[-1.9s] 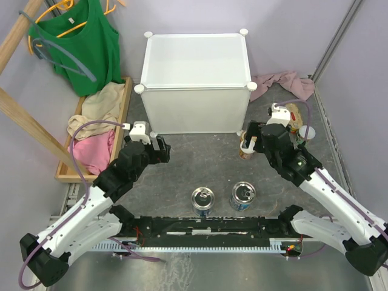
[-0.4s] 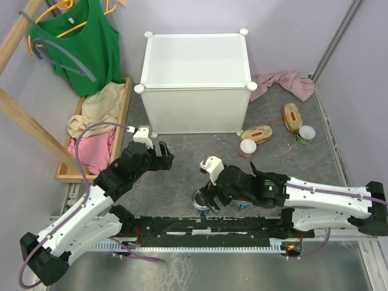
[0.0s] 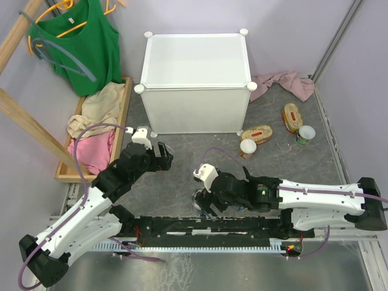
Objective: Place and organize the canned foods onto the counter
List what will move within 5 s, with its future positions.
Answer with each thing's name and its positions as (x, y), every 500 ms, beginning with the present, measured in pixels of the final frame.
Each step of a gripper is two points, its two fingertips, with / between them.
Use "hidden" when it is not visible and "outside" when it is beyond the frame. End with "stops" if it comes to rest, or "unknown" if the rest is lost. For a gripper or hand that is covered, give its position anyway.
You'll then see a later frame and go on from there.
robot's right gripper: (202, 210)/(214, 192) (200, 209)/(212, 191) (200, 210)/(213, 191) (199, 210)/(211, 192) (197, 209)/(210, 191) (194, 206)/(207, 189) (193, 205)/(206, 188) (197, 205)/(211, 188) (200, 203)/(213, 186) (201, 202)/(214, 185) (200, 200)/(213, 182)

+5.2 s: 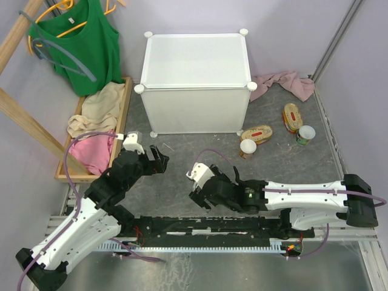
dark blue labeled can: (204, 195) (198, 187) (188, 167) (183, 143) (187, 115) (198, 92) (212, 74) (223, 61) (222, 57) (218, 55) (216, 55)
robot's right gripper: (199, 198)/(212, 180) (190, 187)/(204, 168) (183, 168)/(199, 150) (175, 143)/(192, 126) (174, 115)/(193, 99) (185, 89)/(206, 76) (206, 67)/(229, 58) (217, 54)/(239, 48) (215, 49)/(236, 45) (208, 48)/(228, 44) (207, 48)/(227, 44)

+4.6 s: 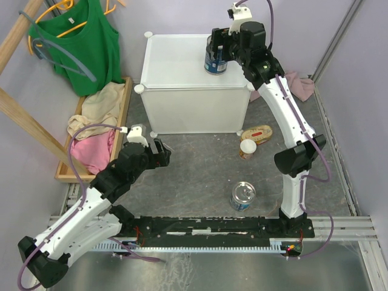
robot's left gripper: (150, 154)/(169, 152) (151, 154)/(171, 151) (152, 154)/(171, 151) (151, 153)/(170, 151) (151, 153)/(170, 150) (151, 153)/(170, 150) (151, 153)/(170, 150) (151, 150)/(170, 147) (146, 138)/(165, 133) (141, 126)/(161, 120) (141, 109)/(163, 104)
robot's right gripper: (208, 48)/(228, 44) (207, 48)/(227, 44) (204, 50)/(225, 45) (204, 50)/(226, 45) (205, 50)/(226, 45) (205, 50)/(226, 45) (206, 46)/(228, 39) (217, 46)/(241, 40) (242, 46)/(244, 46) (234, 57)/(234, 57) (225, 53)/(226, 53)

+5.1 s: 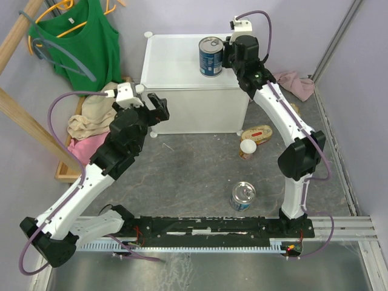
dark blue labeled can: (211, 56) (195, 58) (178, 59) (169, 60) (164, 60) (162, 61) (160, 61) (160, 61) (160, 61) (160, 61) (160, 57)
robot's left gripper: (142, 104)/(164, 99) (143, 98)/(166, 94) (138, 92)/(162, 87) (138, 87)/(160, 82) (140, 86)/(163, 82) (144, 87)/(165, 84) (146, 80)/(167, 77) (149, 76)/(171, 73) (148, 74)/(169, 73) (148, 70)/(170, 69) (148, 65)/(169, 64)
robot's right gripper: (223, 53)/(224, 53) (205, 59)/(207, 59) (188, 62)/(190, 62) (179, 63)/(181, 62) (173, 64)/(174, 64) (175, 69)/(181, 68) (186, 72)/(194, 71) (199, 76)/(207, 74) (207, 82)/(215, 80) (210, 85)/(218, 83) (210, 86)/(219, 84)

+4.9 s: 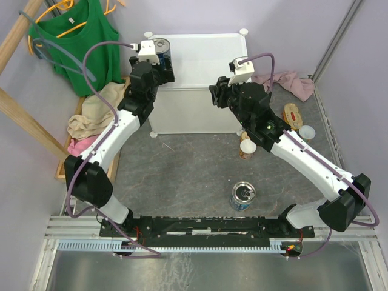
dark blue labeled can: (159, 58) (161, 51) (163, 44) (164, 40) (166, 37) stops
robot's left gripper: (148, 66)/(169, 65) (149, 60)/(170, 60) (153, 52)/(173, 52) (156, 46)/(175, 46) (156, 44)/(176, 43) (155, 48)/(176, 47) (150, 49)/(171, 48) (152, 61)/(175, 62) (171, 108)/(192, 113) (181, 139)/(199, 146) (181, 144)/(200, 152)
robot's right gripper: (210, 86)/(219, 84) (210, 86)/(219, 84) (210, 86)/(219, 84) (209, 88)/(219, 85) (210, 88)/(219, 86) (210, 88)/(219, 85) (210, 90)/(220, 87) (212, 98)/(231, 93) (232, 129)/(254, 123) (236, 169)/(257, 162) (235, 182)/(255, 176)

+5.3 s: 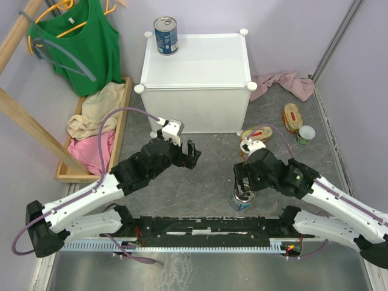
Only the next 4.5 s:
light blue labeled can: (242, 196) (242, 196) (242, 196) (242, 196) (239, 194) (229, 189) (198, 177) (181, 166) stops
robot's left gripper: (181, 144)/(200, 152) (182, 144)/(201, 151) (182, 144)/(201, 152) (181, 145)/(201, 152) (180, 145)/(200, 153) (175, 144)/(195, 150) (158, 146)/(179, 147) (140, 147)/(162, 142) stops
robot's right gripper: (235, 187)/(255, 180) (241, 193)/(261, 188) (240, 202)/(259, 195) (237, 209)/(256, 199) (233, 202)/(253, 193) (224, 195)/(242, 186) (189, 181)/(206, 171) (172, 169)/(189, 159) stops

